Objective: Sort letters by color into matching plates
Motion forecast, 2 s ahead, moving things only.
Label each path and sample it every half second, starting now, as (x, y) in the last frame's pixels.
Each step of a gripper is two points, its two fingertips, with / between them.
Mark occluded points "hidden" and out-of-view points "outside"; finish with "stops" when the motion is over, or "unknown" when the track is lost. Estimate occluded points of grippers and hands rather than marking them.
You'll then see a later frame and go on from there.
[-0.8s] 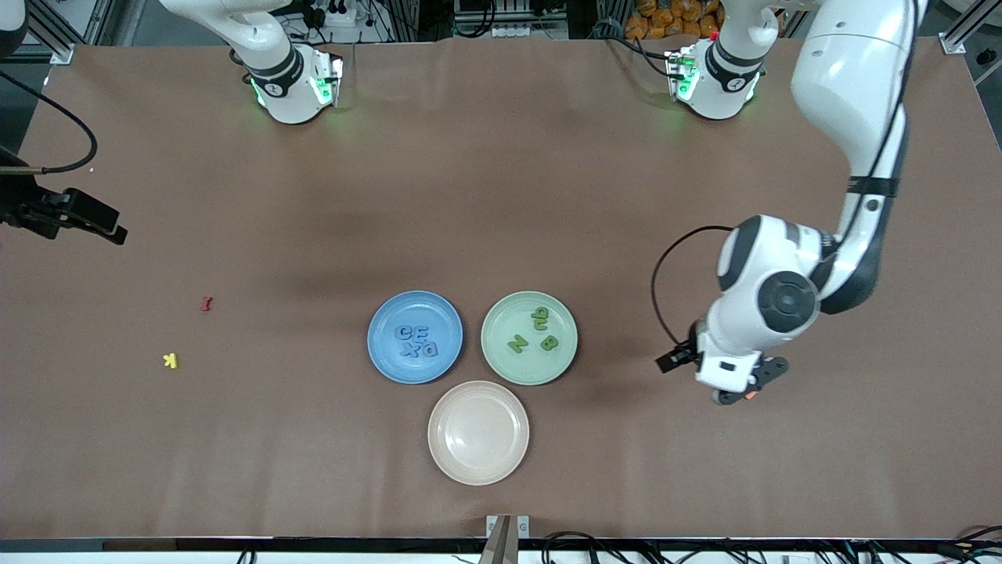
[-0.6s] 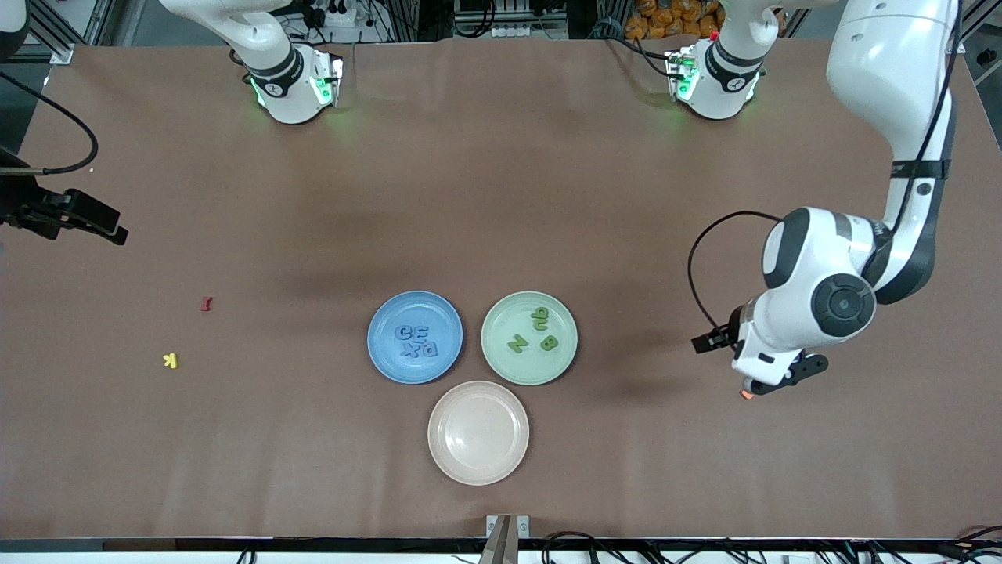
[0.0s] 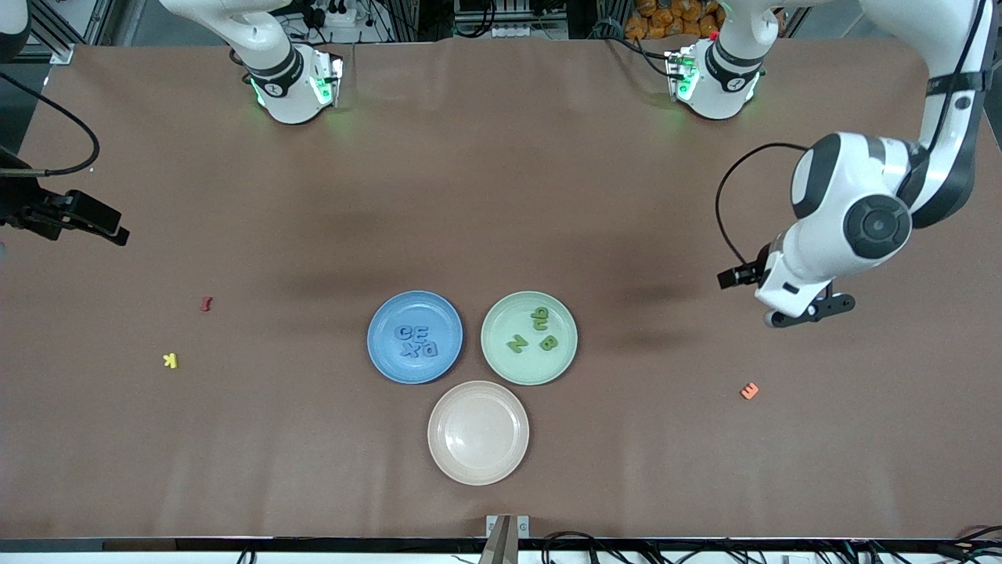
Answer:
robot's left gripper: (728, 283)/(774, 270) (746, 260)/(796, 250) (810, 262)/(867, 252) (830, 212)/(895, 210) (833, 209)/(899, 208)

